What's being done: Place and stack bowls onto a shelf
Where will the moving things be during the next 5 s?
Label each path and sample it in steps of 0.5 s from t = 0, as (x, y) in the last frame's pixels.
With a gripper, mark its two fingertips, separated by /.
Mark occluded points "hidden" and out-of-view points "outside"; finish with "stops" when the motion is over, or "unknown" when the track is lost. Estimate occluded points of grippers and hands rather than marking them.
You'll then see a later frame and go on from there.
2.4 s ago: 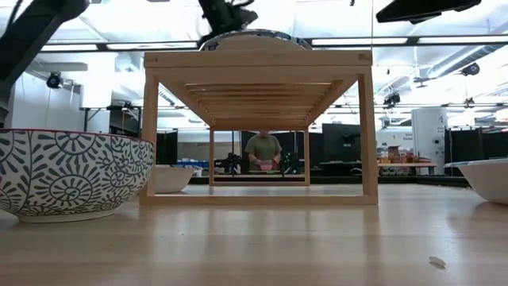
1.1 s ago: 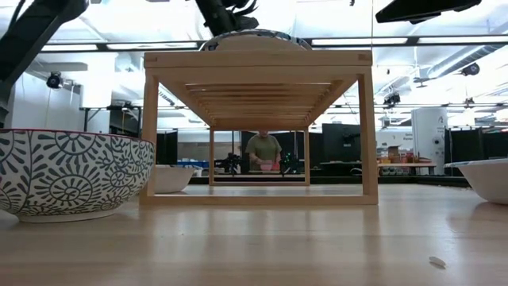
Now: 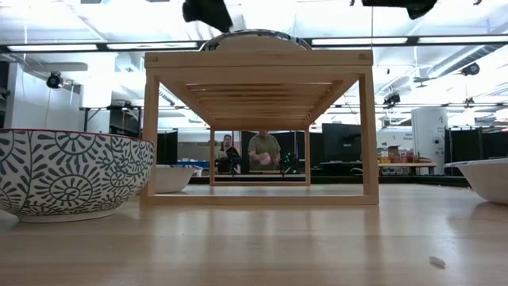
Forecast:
robot's left gripper: (226, 29)/(229, 24) (186, 10)/(186, 4) (162, 23)/(161, 18) (153, 19)/(152, 13) (153, 21)/(151, 15) (153, 21)/(152, 16) (153, 22)/(152, 17) (153, 22)/(152, 17) (152, 27)/(151, 21) (138, 80)/(139, 75) (115, 109)/(118, 107)
robot's right gripper: outside/(365, 1) (301, 13)/(301, 13) (239, 14)/(239, 14) (234, 61)/(234, 61) (234, 71)/(234, 71) (250, 74)/(250, 74) (253, 70)/(253, 70) (239, 67)/(239, 67) (245, 32)/(245, 32) outside outside

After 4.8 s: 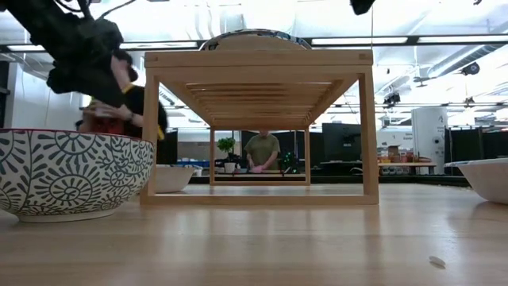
white bowl with blue rim: (161, 178) (161, 178) (161, 178) (161, 178) (160, 164) (158, 163) (148, 120) (148, 22) (174, 0) (200, 8) (225, 18)
robot's left gripper: (121, 105)/(123, 101) (111, 123)/(115, 123) (121, 145)/(128, 147) (120, 162)/(127, 164) (117, 176)/(122, 178) (118, 174)/(118, 174) (118, 125)/(118, 125) (138, 34)/(138, 34) (169, 8)/(169, 8) (200, 22)/(200, 22) (213, 40)/(213, 39)

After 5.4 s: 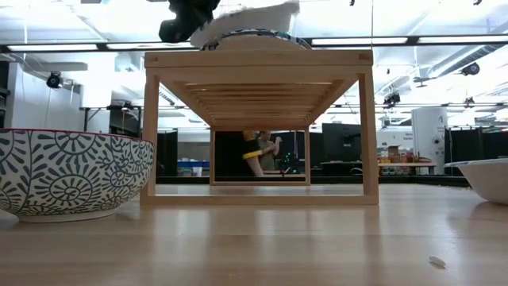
white bowl with blue rim: (245, 26) (252, 42) stops
patterned bowl with red rim: (65, 174) (65, 174) (65, 174) (65, 174) (65, 174) (65, 174) (65, 174) (47, 117) (29, 60) hidden (216, 1)
robot's left gripper: (212, 46)/(215, 43) (211, 47)/(217, 39) (212, 26)/(214, 19) (175, 25)/(172, 19) (96, 60)/(86, 48) (72, 114)/(54, 100) (75, 163)/(55, 158) (63, 159)/(62, 158) (79, 50)/(79, 50) outside outside

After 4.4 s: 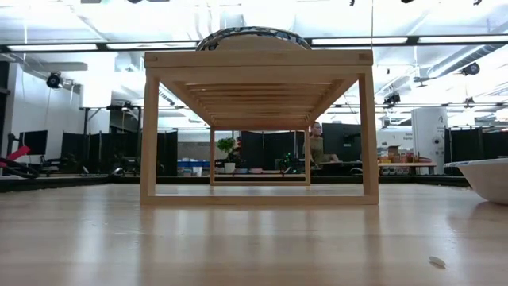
robot's left gripper: outside outside (232, 18)/(232, 18) (241, 36)/(241, 36) (246, 52)/(246, 52) (248, 54)/(249, 54) (250, 58)/(250, 58) (249, 58)/(252, 57) (249, 58)/(251, 55) (241, 22)/(242, 21) outside

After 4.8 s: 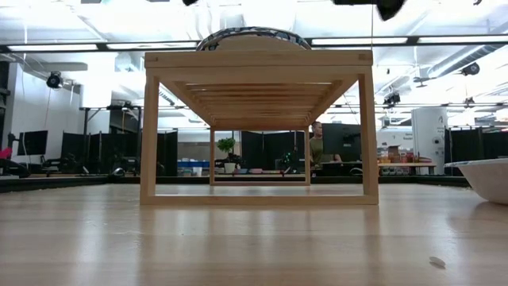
white bowl with blue rim: (503, 180) (503, 180) (503, 180) (503, 180) (503, 180) (503, 180) (503, 180) (503, 180) (503, 172) (502, 157) (502, 141)
robot's left gripper: outside outside (176, 0)/(176, 0) (176, 2)/(176, 2) (180, 9)/(180, 9) (177, 18)/(177, 18) outside outside stops
robot's right gripper: outside (287, 18)/(287, 18) (290, 37)/(290, 37) (283, 57)/(283, 57) (286, 45)/(286, 45) (298, 17)/(298, 17) outside outside outside outside outside

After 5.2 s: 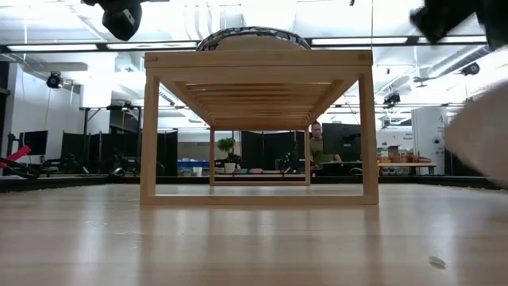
white bowl with blue rim: (502, 135) (396, 32) (305, 2) (274, 13) (259, 20) (254, 31) (252, 37) stops
robot's left gripper: outside outside outside outside outside (163, 1)/(163, 1) (170, 13)/(170, 13) (175, 13)/(175, 13) outside outside outside
robot's right gripper: outside outside outside outside outside (290, 8)/(288, 10) (307, 3)/(305, 4) outside outside outside outside

